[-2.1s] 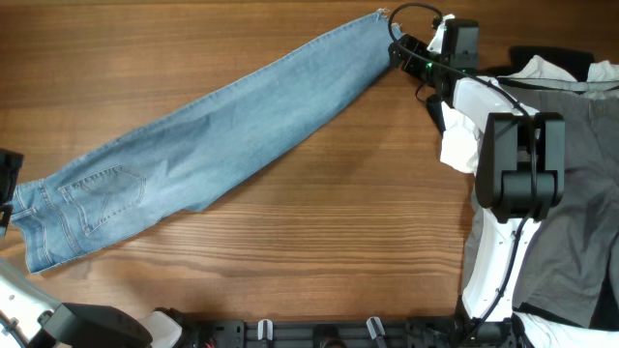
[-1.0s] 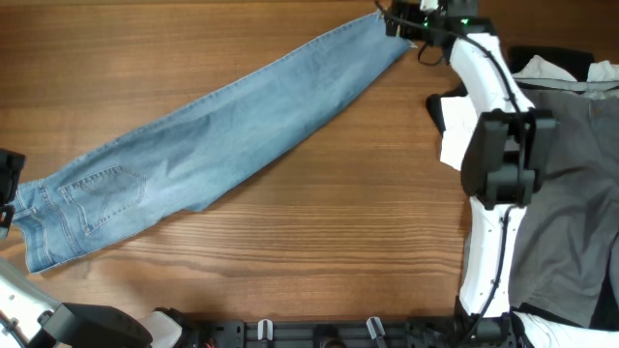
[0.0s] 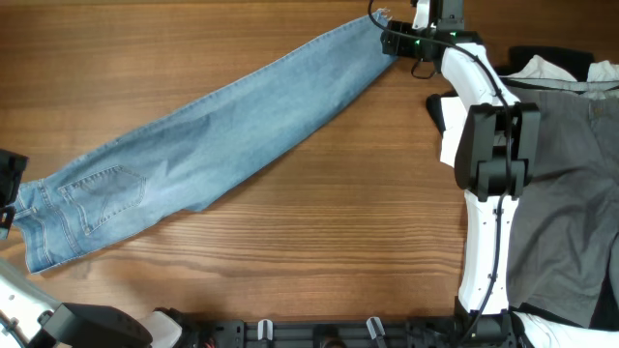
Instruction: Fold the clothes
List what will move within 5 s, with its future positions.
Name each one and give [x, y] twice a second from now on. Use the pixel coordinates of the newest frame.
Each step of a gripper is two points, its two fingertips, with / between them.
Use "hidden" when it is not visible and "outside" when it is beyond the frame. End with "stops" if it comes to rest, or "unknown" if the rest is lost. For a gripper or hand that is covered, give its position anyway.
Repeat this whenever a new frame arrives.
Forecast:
light blue jeans: [201, 153] [208, 159] [215, 164] [221, 169] [221, 169] [221, 169] [222, 169] [237, 164] [245, 162] stops
robot's left gripper: [12, 205]/[25, 158] [14, 207]/[27, 160] [5, 202]/[22, 155] outside outside outside [6, 178]/[8, 157] [15, 177]/[26, 152] [12, 188]/[35, 167] [48, 185]/[64, 172] [43, 195]/[43, 195]
robot's right gripper: [383, 34]/[414, 37] [391, 43]/[392, 43] [416, 83]/[417, 84] [421, 59]/[457, 68] [383, 90]/[386, 91] [384, 108]/[385, 108] [397, 108]/[397, 108] [454, 101]/[454, 101] stops

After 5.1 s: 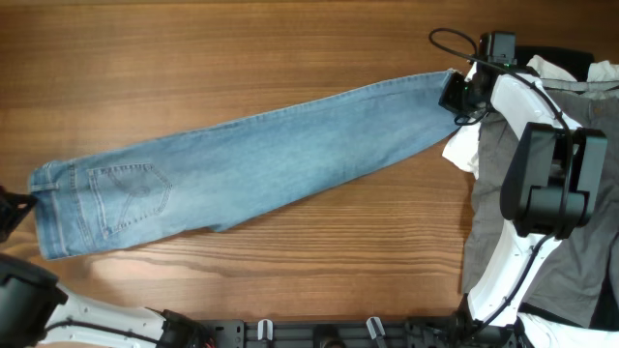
light blue jeans: [242, 164] [243, 164] [244, 163] [244, 163] [245, 163] [239, 164] [228, 168] stops
robot's left gripper: [33, 199]/[33, 199] [1, 226]/[9, 205] [5, 179]/[31, 160] [32, 172]/[53, 159] [60, 163]/[61, 162] [34, 180]/[34, 180] [15, 190]/[15, 190] [0, 229]/[21, 194] outside [57, 169]/[57, 169] [43, 247]/[46, 238]
robot's right gripper: [451, 104]/[451, 104] [450, 104]/[451, 104] [450, 104]/[450, 104] [450, 103]/[450, 104] [450, 102]/[451, 103] [448, 101]/[448, 101] [439, 101]/[440, 101] [439, 100]/[441, 101] [434, 96]/[443, 102] [431, 95]/[443, 103] [429, 98]/[443, 108]

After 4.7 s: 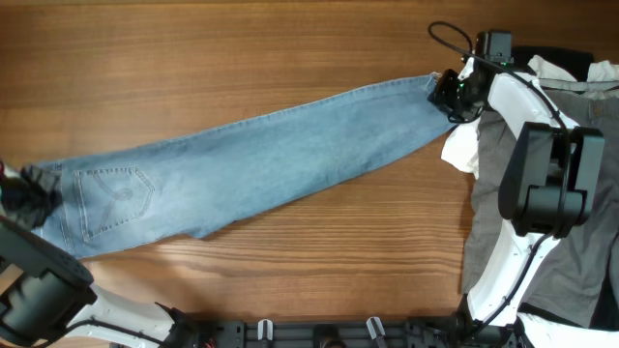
light blue jeans: [228, 169] [229, 170] [229, 170] [229, 170] [229, 170] [233, 166] [238, 160] [239, 158] [235, 160] [221, 164] [208, 167]
robot's left gripper: [61, 203]/[61, 202] [47, 233]/[51, 219] [20, 151]/[30, 130] [118, 137]/[144, 122] [114, 163]/[146, 144] [102, 168]/[134, 147] [102, 168]/[134, 147] [92, 168]/[128, 145] [87, 187]/[93, 180] [98, 199]/[100, 196] [58, 217]/[62, 203]
robot's right gripper: [431, 98]/[443, 106] [425, 100]/[439, 110] [444, 69]/[468, 81] [441, 88]/[465, 98] [439, 87]/[460, 92] [444, 94]/[444, 94] [451, 53]/[452, 53] [441, 63]/[447, 64] [451, 82]/[451, 83] [445, 70]/[460, 74] [429, 69]/[447, 72]

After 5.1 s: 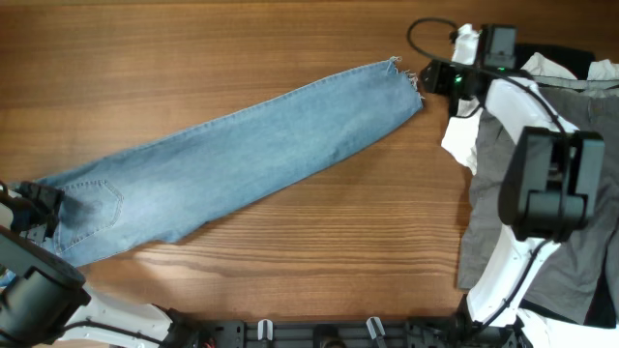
robot's left gripper: [57, 217]/[64, 197] [12, 203]/[26, 164] [16, 206]/[31, 165] [27, 192]/[45, 152] stops
robot's right gripper: [419, 75]/[437, 77] [395, 85]/[396, 85] [395, 56]/[396, 56] [403, 68]/[404, 68] [410, 79]/[411, 79] [409, 83]/[423, 83] [410, 89]/[410, 89] [402, 47]/[402, 47] [423, 86]/[424, 86] [422, 92]/[423, 92] [409, 47]/[409, 47]

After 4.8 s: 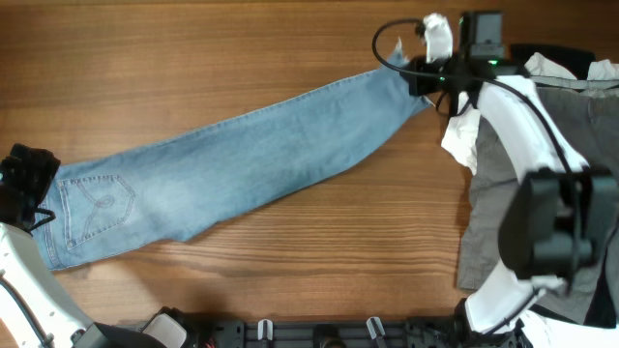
robot's left gripper: [29, 194]/[48, 153] [29, 194]/[48, 153] [29, 194]/[48, 153] [27, 197]/[50, 151] [51, 190]/[60, 174] [66, 189]/[69, 183] [66, 190]/[70, 182] [66, 190]/[70, 183] [52, 202]/[53, 200] [39, 213]/[40, 211] [36, 222]/[40, 206]
robot's right gripper: [401, 71]/[402, 71] [408, 57]/[416, 56] [417, 82]/[441, 86] [422, 85]/[436, 87] [418, 94]/[428, 94] [419, 76]/[432, 76] [410, 83]/[430, 83] [422, 87]/[422, 87] [421, 62]/[421, 62] [422, 37]/[422, 37] [399, 67]/[419, 70]

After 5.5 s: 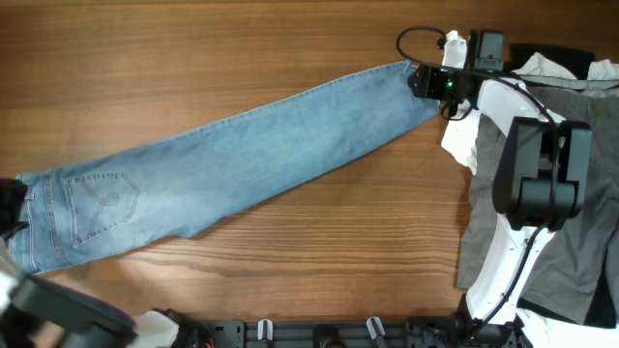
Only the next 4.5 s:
light blue jeans: [219, 164] [216, 164] [264, 153] [239, 161] [198, 179] [181, 190] stops
robot's left gripper: [7, 206]/[15, 181] [3, 181]/[18, 153] [38, 164]/[56, 140] [34, 159]/[55, 133] outside/[19, 99] [9, 125]/[29, 98] [30, 140]/[50, 111] [60, 186]/[84, 140] [87, 186]/[114, 144] [96, 200]/[127, 158]
robot's right gripper: [410, 81]/[429, 82] [404, 91]/[404, 91] [458, 52]/[458, 52] [358, 66]/[359, 66] [158, 161]/[159, 160] [110, 198]/[142, 165] [267, 137]/[305, 121] [292, 159]/[321, 149] [282, 176]/[301, 166] [312, 155]/[312, 155]

